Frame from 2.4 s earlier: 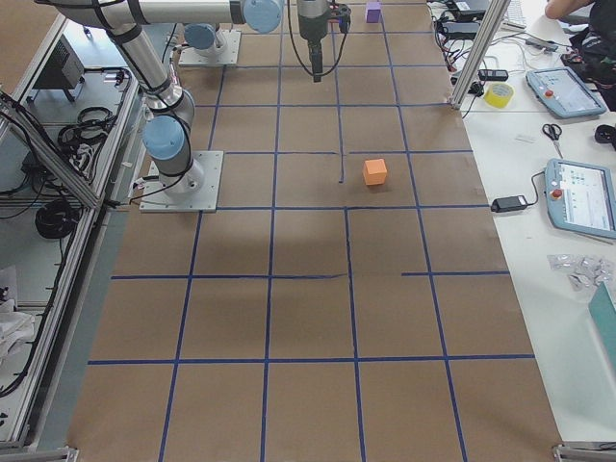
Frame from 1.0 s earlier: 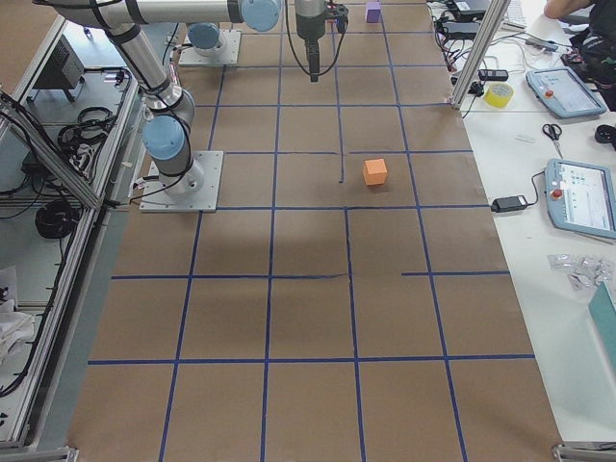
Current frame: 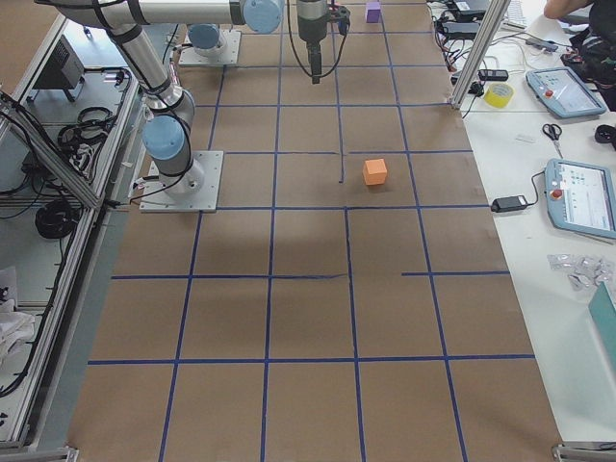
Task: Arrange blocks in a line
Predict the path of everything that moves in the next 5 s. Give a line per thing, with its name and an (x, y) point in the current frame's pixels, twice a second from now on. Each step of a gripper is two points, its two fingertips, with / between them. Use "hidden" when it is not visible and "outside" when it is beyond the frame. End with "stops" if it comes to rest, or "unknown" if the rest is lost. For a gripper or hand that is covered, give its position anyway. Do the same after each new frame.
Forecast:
orange block: (375, 171) (375, 171) (375, 171) (375, 171) (375, 171) (375, 171) (375, 171) (375, 171) (375, 171) (376, 162) (378, 138)
robot's right gripper: (313, 65)/(316, 84) (314, 66)/(317, 84) (320, 71)/(323, 89) (337, 98)/(341, 117) (356, 127)/(364, 145) (367, 145)/(376, 164) (373, 154)/(379, 173) (373, 160)/(377, 179) (375, 163)/(380, 182) (379, 165)/(382, 176) (381, 135)/(383, 146)

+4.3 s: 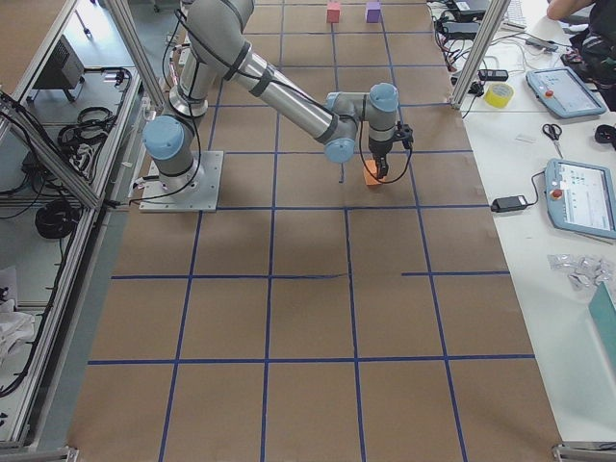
orange block: (375, 171) (377, 148) (375, 129) (370, 113) (364, 97) (360, 91) stops
robot's right gripper: (377, 166)/(380, 180) (381, 150)/(384, 162) (377, 114)/(378, 125) (370, 94)/(371, 104) (367, 88)/(367, 98) (364, 88)/(364, 97) (361, 88)/(361, 97) (361, 82)/(361, 97) (365, 72)/(365, 87) (363, 64)/(366, 81) (354, 60)/(359, 78)

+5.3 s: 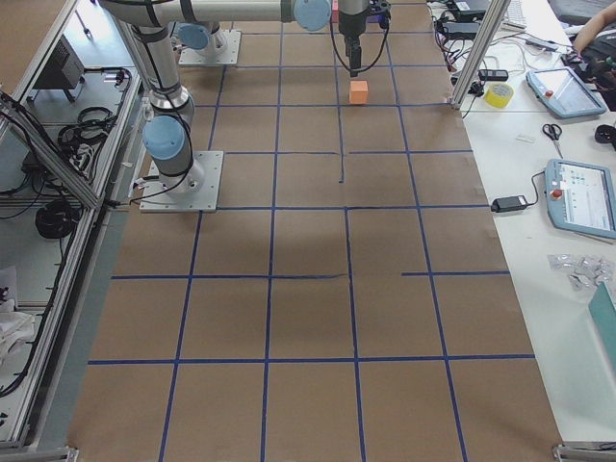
orange block: (358, 92) (358, 92) (358, 92) (361, 84) (363, 76) (365, 70) hidden hidden hidden hidden hidden
robot's left gripper: outside/(349, 6) (361, 41)/(363, 52) (364, 67)/(366, 78) (361, 82)/(363, 92) (363, 86)/(365, 94) (370, 55)/(373, 60) (371, 16)/(373, 21) (370, 1)/(370, 6) outside/(368, 5) stops
robot's right gripper: (350, 58)/(354, 77) (341, 58)/(346, 77) stops

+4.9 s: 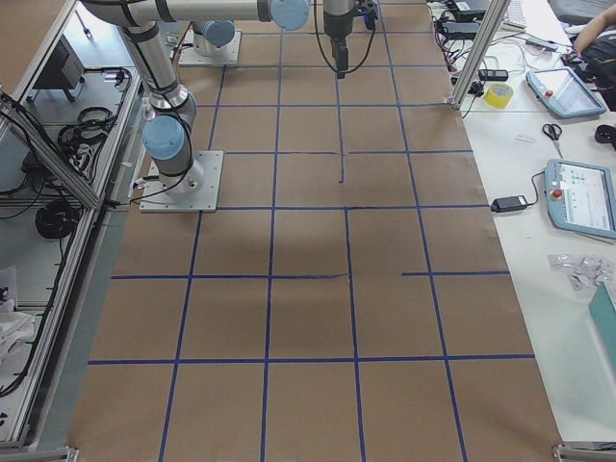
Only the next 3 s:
robot's left gripper: (364, 1)/(364, 5) (364, 0)/(364, 5) (360, 6)/(360, 10) (358, 10)/(359, 14) (360, 10)/(360, 15) outside outside

